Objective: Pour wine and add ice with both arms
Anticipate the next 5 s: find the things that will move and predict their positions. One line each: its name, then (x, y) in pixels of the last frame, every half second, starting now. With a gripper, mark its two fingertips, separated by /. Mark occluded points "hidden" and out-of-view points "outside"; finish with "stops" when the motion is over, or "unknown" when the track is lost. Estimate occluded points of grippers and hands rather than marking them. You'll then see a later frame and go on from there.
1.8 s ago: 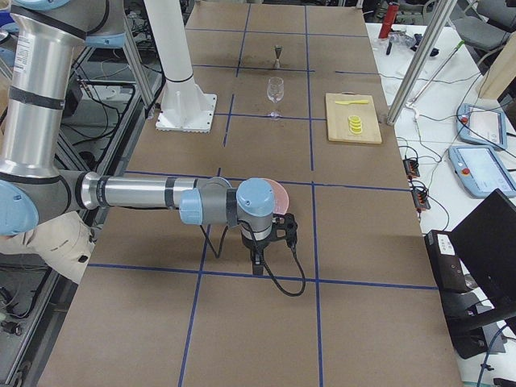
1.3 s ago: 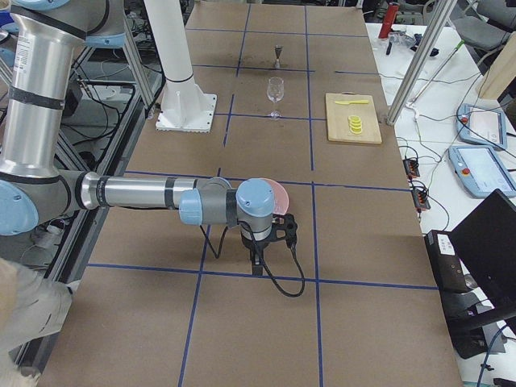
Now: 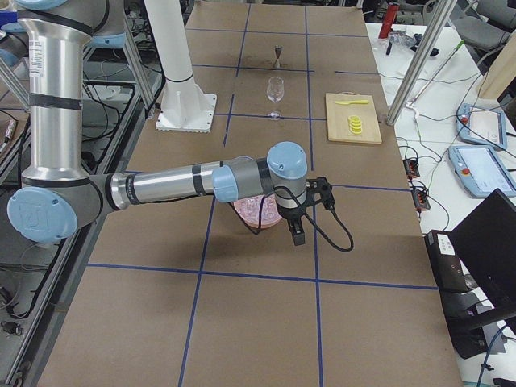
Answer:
robot's left gripper: outside outside (299, 19)/(293, 25) (289, 34)/(284, 41) (281, 44)/(278, 51) (281, 49)/(278, 57) (280, 56)/(278, 63) (280, 60)/(279, 62) (280, 60)/(279, 62) (280, 59)/(280, 60) (281, 53)/(280, 55)

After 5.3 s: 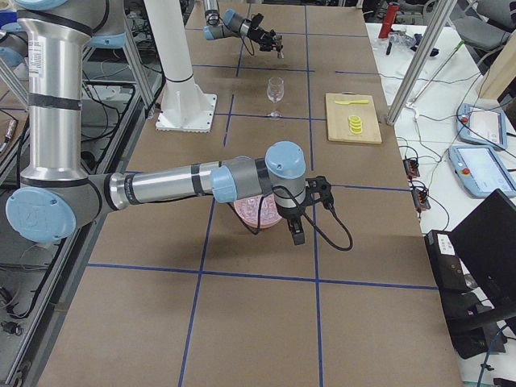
steel jigger: (279, 47) (281, 53) (282, 57) (283, 60) (284, 64) (284, 64) (285, 65) (284, 65) (282, 63) stops
robot's left gripper: (282, 50)/(281, 53) (284, 55)/(282, 58) (285, 62)/(282, 65) (287, 65)/(284, 68) (287, 70)/(285, 73) (291, 69)/(288, 73) (291, 68)/(288, 72) (287, 67)/(285, 71) (288, 64)/(286, 68) stops

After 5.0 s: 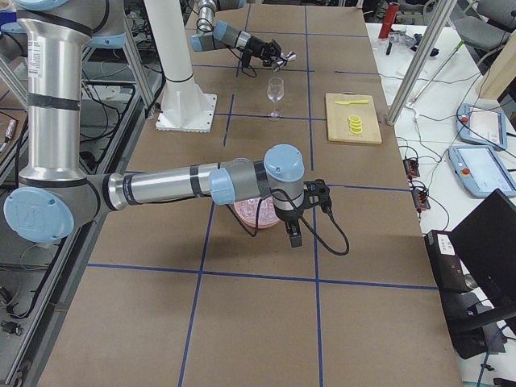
steel jigger: (284, 60) (285, 55) (283, 54) (282, 53) (281, 52) (281, 50) (281, 50) (279, 52) (277, 55) stops
robot's left gripper: (288, 62)/(287, 65) (288, 56)/(287, 60) (287, 57)/(285, 61) (286, 58)/(283, 61) (283, 56)/(281, 58) (283, 53)/(282, 55) (283, 53)/(282, 55) (281, 56)/(280, 58) (279, 59)/(278, 61) (277, 60)/(276, 62) (278, 58)/(274, 64)

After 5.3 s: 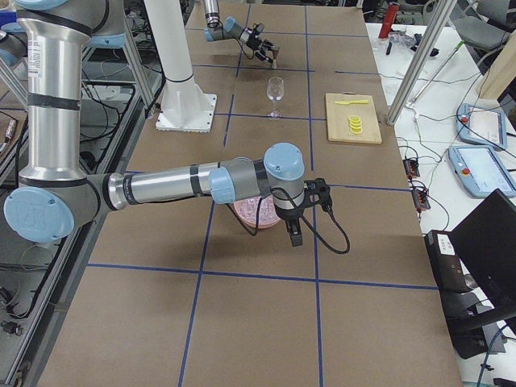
robot's left gripper: (278, 54)/(273, 62) (282, 41)/(278, 47) (285, 31)/(281, 38) (304, 21)/(298, 29) (324, 6)/(318, 18) outside outside outside/(278, 3) outside outside outside
robot's right gripper: (289, 216)/(296, 242) (289, 216)/(296, 243) (289, 217)/(296, 243) (289, 217)/(296, 244) (289, 218)/(296, 244) (289, 218)/(295, 245) (287, 222)/(294, 249) (288, 222)/(294, 248) (290, 199)/(296, 225) (281, 174)/(287, 197) (267, 182)/(269, 204)

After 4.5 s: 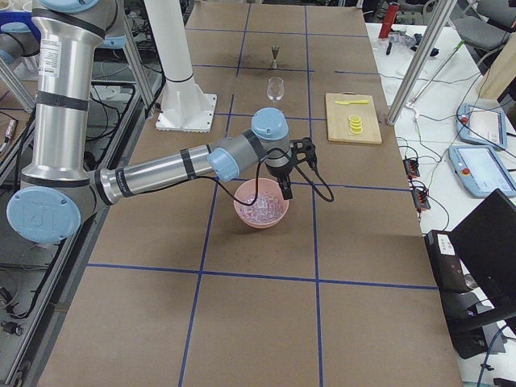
clear ice cube: (259, 210) (259, 210) (259, 210) (259, 210) (259, 208) (265, 190) (272, 173) (279, 151) (277, 100) (277, 89) (277, 83)
robot's right gripper: (282, 174)/(288, 198) (268, 182)/(270, 204) (267, 187)/(267, 202) (265, 194)/(265, 209) (262, 198)/(263, 211) (262, 202)/(263, 207) (267, 179)/(268, 185) (282, 137)/(283, 142) (279, 97)/(280, 101) (277, 78)/(277, 82) (278, 77)/(278, 80)

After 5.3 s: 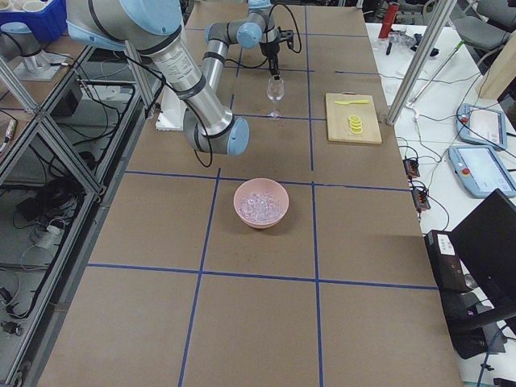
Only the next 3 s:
clear ice cube: (277, 79) (275, 82) (275, 87) (275, 91) (275, 96) stops
robot's right gripper: (277, 76)/(277, 81) (275, 71)/(275, 83) (287, 82)/(289, 94) (303, 122)/(312, 137) (292, 190)/(302, 210) (266, 241)/(272, 267) (258, 251)/(263, 278)

